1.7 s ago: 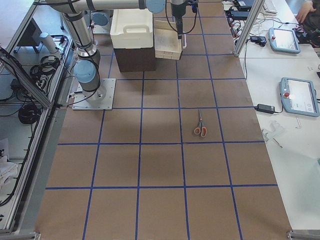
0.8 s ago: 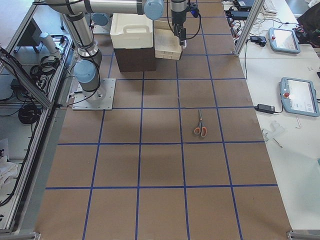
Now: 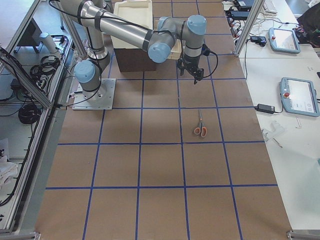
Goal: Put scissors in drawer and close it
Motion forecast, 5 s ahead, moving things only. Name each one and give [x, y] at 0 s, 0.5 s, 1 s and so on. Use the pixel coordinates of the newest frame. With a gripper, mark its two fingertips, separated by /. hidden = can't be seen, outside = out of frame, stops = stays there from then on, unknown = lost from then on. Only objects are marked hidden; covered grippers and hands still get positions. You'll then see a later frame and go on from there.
orange-handled scissors: [201, 125] [201, 125] [201, 125] [201, 125] [201, 125] [201, 125] [201, 125] [201, 125] [201, 125] [201, 124] [204, 120]
left gripper: [195, 84]/[182, 76] [200, 97]/[185, 92] [206, 109]/[188, 109] [208, 118]/[192, 118] [209, 121]/[194, 122] [209, 122]/[194, 123] [208, 123]/[194, 124] [207, 124]/[194, 125] [206, 125]/[194, 126] [206, 124]/[196, 124] [206, 120]/[200, 120]

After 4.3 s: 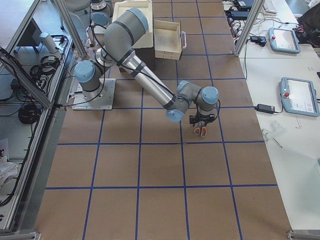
orange-handled scissors: [201, 125] [203, 121] [205, 117] [203, 96] [192, 70] [181, 44] [174, 36] [168, 36] [166, 38] [166, 41] [166, 43]
left gripper: [206, 125]/[194, 126] [206, 121]/[198, 121] [207, 117]/[203, 117] [205, 96]/[202, 96] [194, 69]/[191, 69] [183, 43]/[180, 42] [175, 35]/[172, 35] [170, 35]/[167, 35] [168, 38]/[165, 37] [168, 40]/[165, 40] [169, 41]/[164, 41]

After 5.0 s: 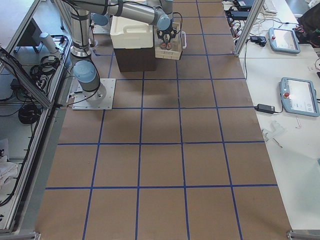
left gripper: [169, 41]/[164, 41] [171, 41]/[163, 41] [176, 38]/[164, 37] [182, 32]/[168, 31] [182, 34]/[171, 28] [181, 35]/[173, 28] [179, 36]/[175, 29] [178, 37]/[177, 30] stops

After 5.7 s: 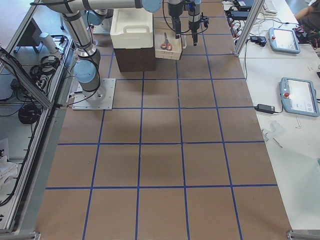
orange-handled scissors: [166, 43] [166, 43] [166, 43] [165, 43] [162, 41] [157, 41] [153, 41] hidden hidden hidden hidden
wooden drawer with white handle: [168, 40] [168, 40] [168, 40] [167, 40] [164, 39] [159, 39] [154, 38] [149, 38] [144, 38] stops
right gripper: [195, 46]/[194, 38] [192, 49]/[192, 42] [189, 53]/[189, 45] [186, 55]/[186, 47] [183, 53]/[183, 45] [177, 49]/[177, 42] [172, 46]/[172, 39] [167, 45]/[167, 38] [162, 44]/[162, 37] [163, 40]/[164, 33] [168, 34]/[168, 27]

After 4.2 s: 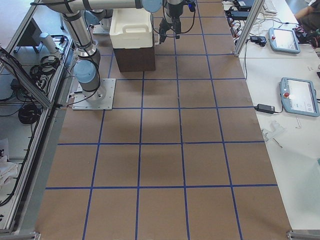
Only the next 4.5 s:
right gripper: [160, 44]/[161, 37] [165, 38]/[165, 31] [170, 32]/[170, 25] [172, 29]/[172, 23] outside outside outside outside outside outside

